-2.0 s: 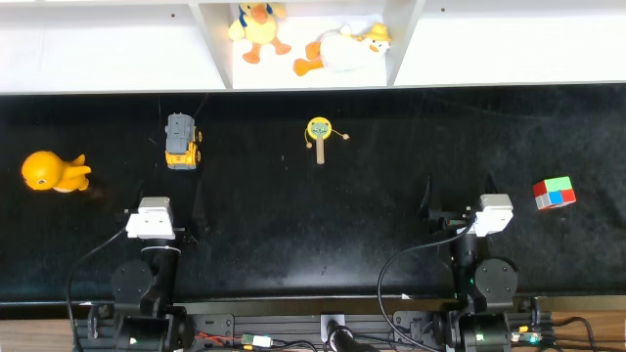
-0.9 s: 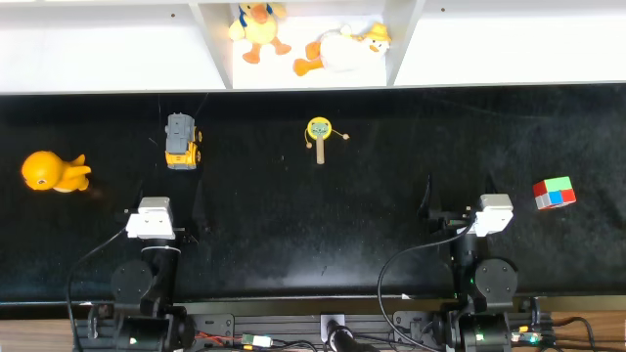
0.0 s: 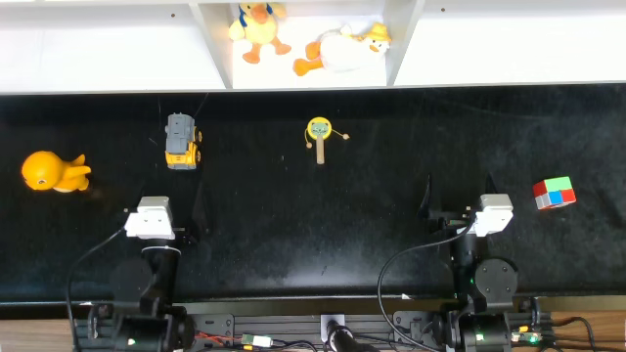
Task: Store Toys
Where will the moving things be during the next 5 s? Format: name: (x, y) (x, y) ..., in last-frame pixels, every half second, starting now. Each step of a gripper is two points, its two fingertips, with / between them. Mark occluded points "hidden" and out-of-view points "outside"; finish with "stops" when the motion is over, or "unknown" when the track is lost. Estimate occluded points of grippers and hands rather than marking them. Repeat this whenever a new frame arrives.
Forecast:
orange dinosaur toy: (55, 172) (55, 172) (55, 172) (55, 172) (55, 172) (55, 172) (55, 172) (55, 172) (56, 164) (57, 144) (71, 114)
robot's left gripper: (148, 182)/(200, 183) (128, 224)/(184, 218) (98, 198)/(153, 193) (62, 197)/(118, 196) (43, 208)/(99, 209) (20, 210)/(76, 206) (5, 196)/(55, 191) (11, 175)/(60, 173) (31, 172)/(47, 170) (34, 154)/(41, 154) (60, 115)/(65, 114)

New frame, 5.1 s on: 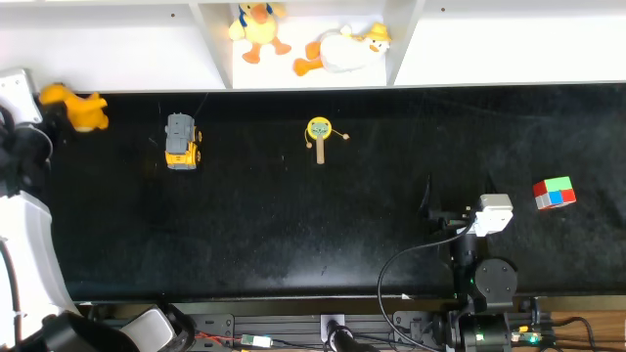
orange dinosaur toy: (74, 108) (48, 80) (58, 53) (63, 56) (64, 51) (62, 55) (56, 62) (51, 56) stops
robot's left gripper: (55, 108)/(61, 107) (28, 82)/(33, 80) (37, 55)/(42, 53) (43, 58)/(47, 56) (46, 50)/(52, 47) (49, 56)/(55, 54) (35, 67)/(41, 65) (28, 58)/(34, 55) (39, 58)/(45, 55) (29, 59)/(55, 47) (19, 60)/(66, 39)

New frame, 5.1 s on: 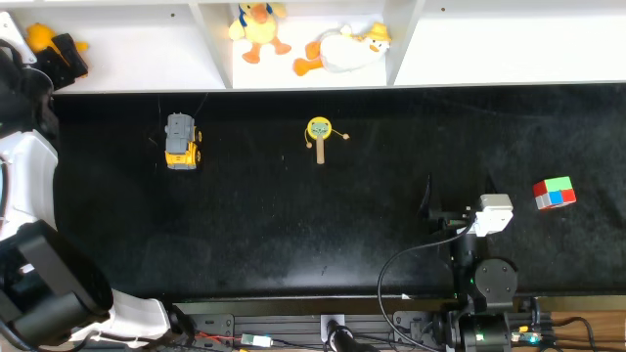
yellow and grey toy truck: (182, 142) (182, 142) (182, 142) (182, 142) (182, 142) (182, 142) (182, 142) (182, 142) (180, 139) (175, 137) (167, 116)
robot's left gripper: (18, 58)/(65, 37) (22, 67)/(68, 46) (32, 92)/(81, 71) (79, 158)/(129, 140) (143, 167)/(190, 158) (162, 163)/(207, 157) (153, 151)/(199, 149) (155, 148)/(199, 147) (166, 143)/(185, 143) (165, 142)/(182, 142) (151, 130)/(170, 130)

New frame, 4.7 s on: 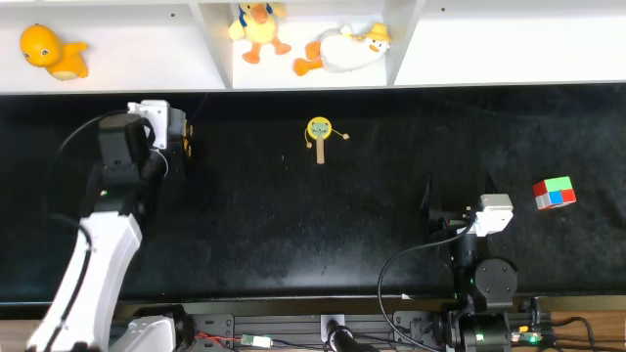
yellow and grey toy truck: (173, 136) (163, 103) (164, 76) (172, 53) stops
robot's left gripper: (159, 140)/(178, 140) (149, 121)/(169, 121) (147, 63)/(167, 64) (157, 52)/(175, 52) (146, 70)/(195, 71) (131, 117)/(186, 120) (117, 139)/(179, 143) (144, 182)/(199, 190) (145, 177)/(201, 184) stops

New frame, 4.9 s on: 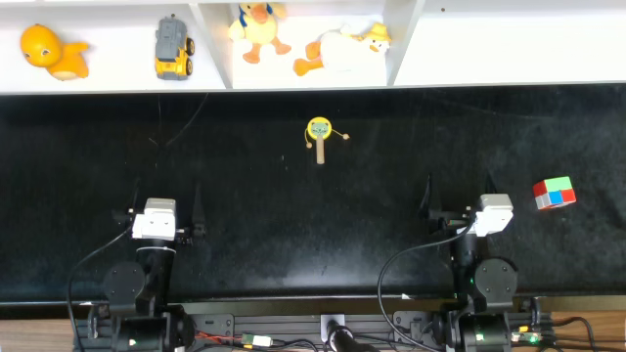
robot's right gripper: (433, 175)/(487, 175) (433, 175)/(487, 175) (411, 180)/(461, 178) (367, 193)/(418, 193) (325, 188)/(375, 183) (309, 151)/(357, 156) (300, 153)/(345, 155) (301, 167)/(345, 166) (304, 166)/(349, 165) (302, 162)/(346, 159) (315, 160)/(329, 159)

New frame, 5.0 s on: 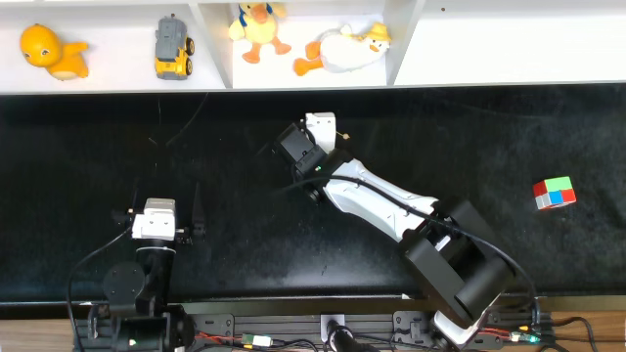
yellow rattle drum: (321, 136) hidden (418, 145) hidden hidden (442, 47) (443, 41) stops
robot's right gripper: (315, 160)/(329, 159) (331, 166)/(335, 166) (398, 178)/(403, 178) (446, 163)/(452, 163) (446, 94)/(451, 93) (445, 67)/(450, 66) (436, 65)/(453, 62) (438, 82)/(465, 79) (441, 155)/(494, 151) (442, 151)/(496, 147) (527, 206)/(583, 207)

